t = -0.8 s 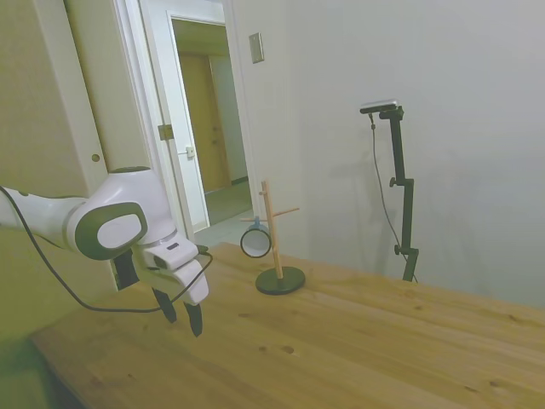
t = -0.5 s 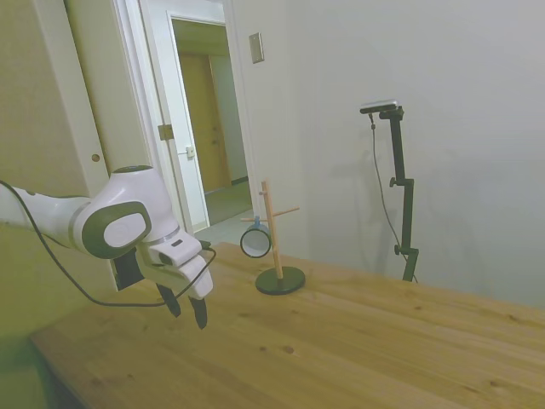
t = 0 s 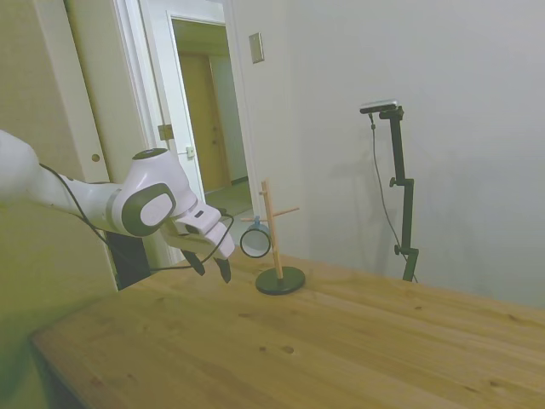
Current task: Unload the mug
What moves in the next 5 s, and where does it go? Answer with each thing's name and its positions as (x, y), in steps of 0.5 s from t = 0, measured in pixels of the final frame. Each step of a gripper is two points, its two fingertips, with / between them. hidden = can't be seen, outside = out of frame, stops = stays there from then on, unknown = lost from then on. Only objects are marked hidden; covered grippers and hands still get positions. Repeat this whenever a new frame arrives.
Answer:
blue enamel mug: (256, 239) (256, 239) (256, 239) (256, 239) (256, 239) (255, 238) (254, 237) (251, 236) (248, 235) (244, 231) (225, 233)
gripper: (227, 281)/(204, 274) (242, 258)/(219, 254) (248, 248)/(226, 244) (257, 245)/(234, 243) (254, 244)/(232, 242) (249, 242)/(235, 241) (243, 242)/(238, 242) (240, 242)/(240, 242) (237, 238)/(237, 238) (234, 230)/(234, 230) (218, 232)/(218, 232)

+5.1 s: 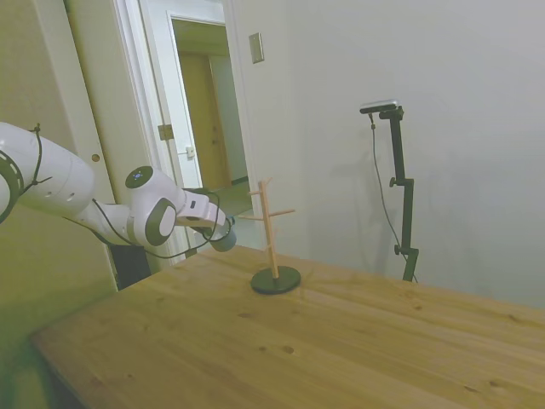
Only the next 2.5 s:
blue enamel mug: (221, 233) (214, 256) (234, 286) (276, 319) (284, 330) (283, 331)
gripper: (212, 233)/(212, 233) (178, 256)/(178, 256) (219, 286)/(219, 286) (267, 319)/(267, 319) (272, 326)/(272, 326) (271, 325)/(270, 325)

